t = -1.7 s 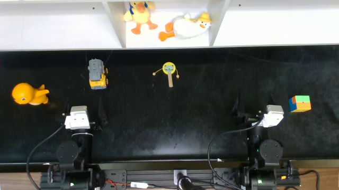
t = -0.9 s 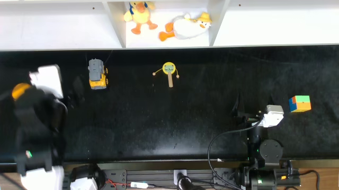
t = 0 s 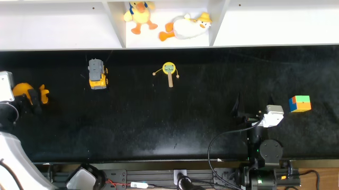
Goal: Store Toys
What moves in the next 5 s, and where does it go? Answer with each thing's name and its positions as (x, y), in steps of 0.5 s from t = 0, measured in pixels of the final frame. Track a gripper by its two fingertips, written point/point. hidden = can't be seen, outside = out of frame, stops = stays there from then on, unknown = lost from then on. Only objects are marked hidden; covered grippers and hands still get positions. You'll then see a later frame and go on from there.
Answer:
orange dinosaur toy: (30, 94) (25, 83) (20, 73) (15, 62) (19, 54) (23, 45) (26, 37) (28, 33) (30, 29) (31, 25) (31, 24)
robot's left gripper: (7, 97)/(38, 91) (8, 95)/(37, 91) (22, 92)/(25, 92) (9, 63)/(12, 62) (9, 48)/(12, 47) (18, 44)/(21, 43) (19, 39)/(22, 38) (23, 33)/(26, 32) (25, 30)/(29, 28) (29, 25)/(36, 23) (22, 28)/(48, 21)

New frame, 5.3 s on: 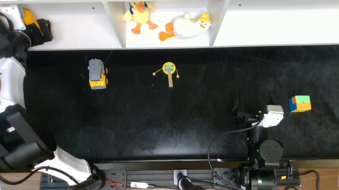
yellow and grey toy truck: (97, 74) (97, 74) (97, 74) (97, 74) (99, 74) (102, 74) (96, 69) (89, 60) (92, 38) (92, 27) (92, 27)
robot's left gripper: (23, 28)/(48, 22) (32, 52)/(57, 45) (62, 81)/(87, 77) (83, 83)/(109, 83) (92, 74)/(111, 75) (95, 75)/(107, 76) (91, 93)/(103, 93) (79, 59)/(93, 59) (83, 31)/(96, 32) (80, 35)/(106, 35) (72, 89)/(101, 88)

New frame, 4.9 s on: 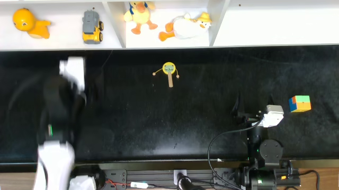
robot's left gripper: (72, 80)/(101, 80) (75, 93)/(104, 94) (79, 97)/(107, 98) stops
robot's right gripper: (241, 93)/(270, 95) (241, 93)/(270, 96) (241, 93)/(270, 96) (241, 93)/(270, 96) (233, 104)/(260, 105) (199, 94)/(226, 95) (167, 91)/(191, 90) (164, 86)/(186, 86) (170, 83)/(174, 83) (192, 95)/(195, 95) (249, 91)/(252, 91)

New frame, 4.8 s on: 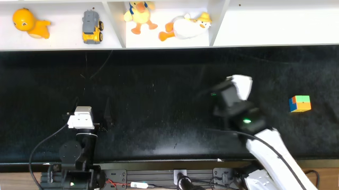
multicoloured puzzle cube: (300, 103) (300, 103) (300, 103) (300, 103) (300, 103) (300, 103) (300, 103) (300, 103) (300, 103) (300, 102) (310, 65)
robot's right gripper: (233, 100)/(236, 100) (248, 60)/(250, 60) (235, 38)/(238, 37) (233, 60)/(252, 54) (240, 96)/(268, 91) (241, 94)/(269, 90) (283, 113)/(314, 114) (293, 110)/(322, 111) (292, 104)/(312, 107) (294, 103)/(307, 105) (310, 62)/(327, 64)

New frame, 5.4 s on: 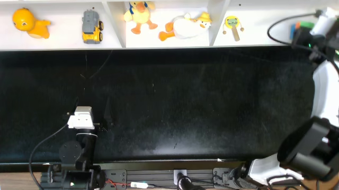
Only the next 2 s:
multicoloured puzzle cube: (302, 32) (280, 26) stops
robot's right gripper: (296, 32)/(311, 34) (279, 32)/(306, 36) (253, 80)/(282, 82) (235, 96)/(264, 94) (233, 95)/(263, 93)

